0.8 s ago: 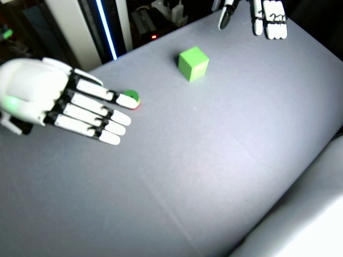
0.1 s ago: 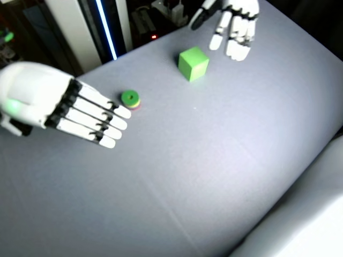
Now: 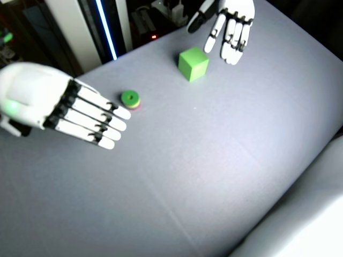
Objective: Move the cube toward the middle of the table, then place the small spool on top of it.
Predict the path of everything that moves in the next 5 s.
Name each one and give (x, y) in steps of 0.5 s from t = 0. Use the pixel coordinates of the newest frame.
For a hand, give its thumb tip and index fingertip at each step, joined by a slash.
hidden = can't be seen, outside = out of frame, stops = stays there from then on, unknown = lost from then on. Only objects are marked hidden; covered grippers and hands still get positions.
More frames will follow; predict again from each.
green cube: (193, 64) (193, 64) (203, 67) (227, 77) (226, 97) (218, 101) (216, 104) stops
left robot hand: (99, 95)/(129, 116) (99, 96)/(130, 116) (99, 96)/(131, 116) (99, 97)/(131, 116) (99, 99)/(130, 118) (100, 99)/(131, 118) (104, 99)/(135, 114) (113, 93)/(144, 96) (119, 92)/(147, 93) (123, 96)/(142, 100) (125, 96)/(139, 100)
right robot hand: (190, 31)/(207, 51) (180, 43)/(185, 70) (198, 52)/(198, 75) (220, 62)/(228, 85) (221, 85)/(228, 111) (212, 89)/(221, 116) (206, 80)/(224, 109) (205, 53)/(234, 77) (209, 34)/(243, 50) (211, 32)/(246, 46) (211, 32)/(247, 46)

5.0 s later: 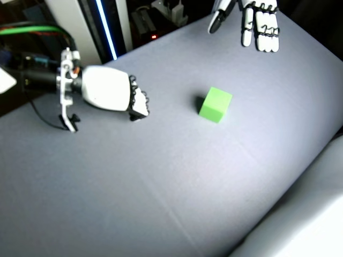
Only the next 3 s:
left robot hand: (125, 96)/(139, 100) (131, 97)/(147, 102) (168, 94)/(186, 98) (201, 92)/(220, 95) (212, 93)/(230, 95) (210, 92)/(233, 94) (209, 91)/(236, 93)

